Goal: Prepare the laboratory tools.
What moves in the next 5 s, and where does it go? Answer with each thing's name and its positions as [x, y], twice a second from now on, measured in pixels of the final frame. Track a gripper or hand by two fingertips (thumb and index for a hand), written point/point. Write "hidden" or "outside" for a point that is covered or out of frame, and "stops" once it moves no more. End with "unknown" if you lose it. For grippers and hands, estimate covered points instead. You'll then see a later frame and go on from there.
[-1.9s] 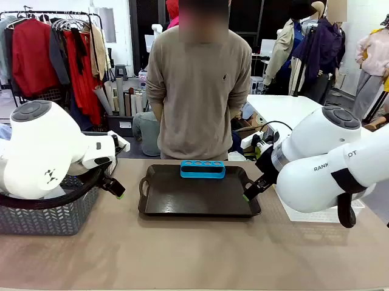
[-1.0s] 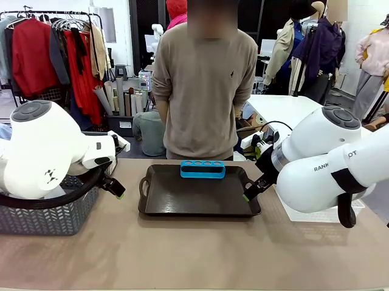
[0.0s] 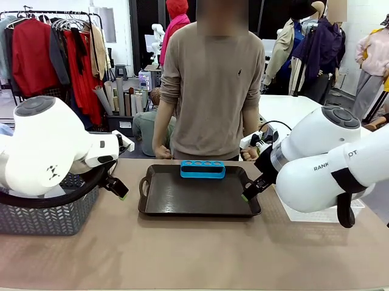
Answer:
hand on the left: [172, 156]/[168, 158] [166, 161]/[162, 165] outside outside outside outside outside outside outside outside outside
hand on the right: [241, 153]/[245, 158] [241, 160]/[245, 165] outside outside outside outside outside outside [255, 164]/[260, 171] [267, 169]/[274, 175] [288, 177]/[297, 182]
robot's left gripper: [125, 197]/[105, 184] [122, 177]/[104, 164] [94, 139]/[78, 127] [90, 130]/[75, 119] [82, 124]/[69, 111] [61, 96]/[52, 82] [50, 78]/[39, 66] stops
robot's right gripper: [260, 191]/[241, 204] [263, 176]/[245, 188] [302, 151]/[287, 159] [315, 138]/[302, 142] [321, 132]/[309, 138] [351, 103]/[346, 109] [367, 91]/[367, 96] stops

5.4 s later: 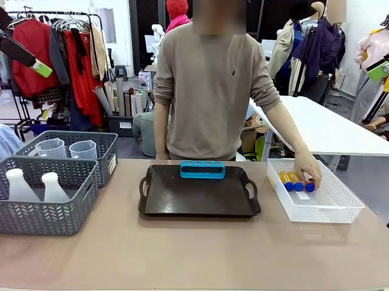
blue-capped test tube with yellow liquid: [305, 182] [305, 155] [224, 92] [213, 18] hidden hidden hidden [219, 61] [221, 125] [219, 156] [218, 162]
hand on the right: [305, 183]/[316, 188] [302, 152]/[315, 153] [225, 89]/[227, 77] [221, 15]/[220, 13] outside outside outside [222, 54]/[225, 42] [223, 121]/[223, 110] [221, 152]/[218, 144] [224, 149]/[227, 148]
robot's left gripper: [49, 76]/[37, 65] [49, 76]/[37, 65] [51, 80]/[36, 68] [57, 101]/[37, 90] [60, 103]/[39, 93] [70, 115]/[44, 108] [74, 130]/[48, 125] [76, 135]/[50, 131] [83, 146]/[58, 142] [87, 155]/[62, 152] [87, 157]/[64, 154]

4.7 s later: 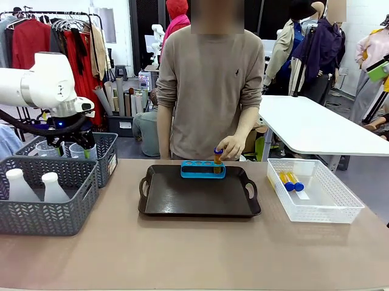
blue-capped test tube with yellow liquid: [295, 181] [295, 181] [295, 181] [295, 181] [291, 173] [272, 134] [233, 62] hidden hidden hidden [207, 28]
clear plastic measuring cup: [83, 155] [83, 155] [83, 155] [84, 155] [84, 152] [82, 139] [78, 117] [73, 97] [63, 68] [63, 46] [64, 48]
hand on the left: outside [178, 165]/[173, 172] [179, 164]/[174, 171] [176, 163]/[172, 170] [172, 163]/[167, 170] [169, 164]/[165, 171] stops
hand on the right: [220, 157]/[216, 150] [227, 144]/[235, 146] [240, 149]/[249, 154] [265, 164]/[276, 169] [286, 166]/[300, 173] [269, 129]/[280, 130] [235, 55]/[239, 49] outside outside outside [212, 22]/[213, 9]
robot's left gripper: [86, 156]/[62, 153] [88, 157]/[65, 154] [84, 157]/[70, 155] [78, 157]/[75, 156] [78, 157]/[74, 156] [77, 147]/[73, 146] [69, 119]/[66, 118] [58, 93]/[55, 92] [38, 58]/[36, 57] [39, 42]/[37, 40] [42, 43]/[40, 42]

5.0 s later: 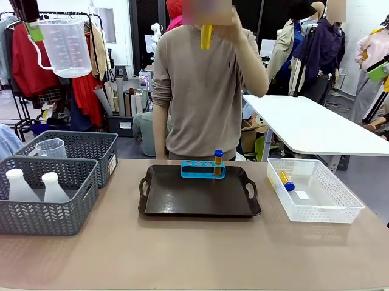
blue-capped test tube with yellow liquid: [207, 28] [207, 97] [207, 131] [208, 157] [208, 162] stops
clear plastic measuring cup: [64, 48] [121, 82] [128, 88] [123, 87] [122, 92] [135, 98] [171, 121] [202, 145] [216, 160] [216, 165] [221, 179]
hand on the left: [167, 165]/[162, 172] [167, 164]/[162, 171] [168, 163]/[163, 170] [170, 163]/[166, 170] [174, 162]/[169, 169] [178, 161]/[173, 168] [176, 162]/[171, 168] [173, 162]/[168, 169] [170, 163]/[165, 170] stops
hand on the right: [212, 22]/[213, 9] [211, 92]/[209, 80] [211, 126]/[208, 118] [211, 152]/[207, 146] [238, 127]/[253, 133] [245, 154]/[251, 161] [244, 162]/[248, 168] [248, 157]/[253, 163] [264, 152]/[272, 156] [286, 177]/[298, 182] [284, 178]/[296, 181]
robot's left gripper: [42, 43]/[40, 42] [106, 78]/[105, 77] [135, 105]/[134, 103] [107, 85]/[107, 83] [102, 86]/[101, 85] [108, 88]/[108, 87] [159, 118]/[158, 117] [187, 145]/[186, 143] [199, 157]/[198, 155] [200, 160]/[200, 158] [205, 177]/[205, 174]

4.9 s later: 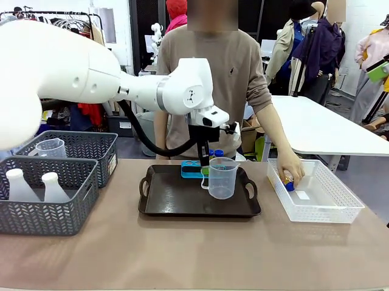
blue-capped test tube with yellow liquid: [287, 182] [291, 163] [263, 105] [224, 32] hidden hidden hidden hidden [207, 8] [200, 108] [196, 145]
hand on the right: [284, 181]/[295, 186] [287, 163]/[301, 162] [263, 103]/[271, 95] [228, 27]/[230, 23] outside outside outside outside [213, 0]/[213, 0] [202, 104]/[197, 95] [200, 137]/[197, 133]
robot's left gripper: [205, 175]/[205, 172] [206, 178]/[206, 176] [207, 179]/[207, 172] [206, 176]/[207, 163] [206, 177]/[205, 162] [205, 177]/[205, 163] [195, 150]/[189, 136] [157, 123]/[140, 109] [122, 119]/[97, 109] [123, 119]/[97, 109] [108, 134]/[81, 126]

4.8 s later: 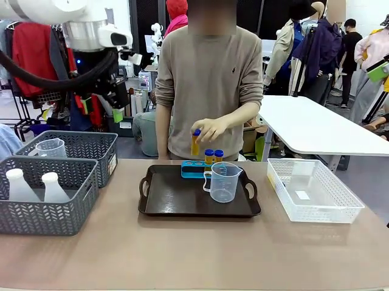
blue-capped test tube with yellow liquid: [196, 142] [197, 150] [198, 159] [199, 162] stops
blue-capped test tube with yellow liquid: [275, 183] [275, 183] [275, 183] [275, 183] [275, 183] [275, 183] [280, 181] [270, 141] [230, 59] [202, 2] hidden
white plastic conical flask: [57, 196] [57, 196] [57, 196] [57, 196] [57, 196] [57, 196] [59, 190] [65, 168] [70, 122] [74, 70] [79, 39]
hand on the right: [198, 138]/[191, 131] [205, 137]/[206, 135] [212, 136]/[220, 140] [223, 142]/[233, 147] [236, 153]/[245, 157] [258, 165]/[265, 170] [280, 175]/[290, 182] [268, 140]/[278, 137] [233, 56]/[237, 49] [211, 0]/[210, 0] outside
robot's left gripper: [119, 123]/[93, 114] [91, 149]/[61, 144] [72, 168]/[38, 168] [62, 177]/[28, 178] [67, 180]/[35, 181] [63, 183]/[43, 183] [60, 182]/[47, 182] [71, 154]/[58, 153] [74, 106]/[60, 103] [79, 53]/[65, 50] [82, 25]/[68, 23]

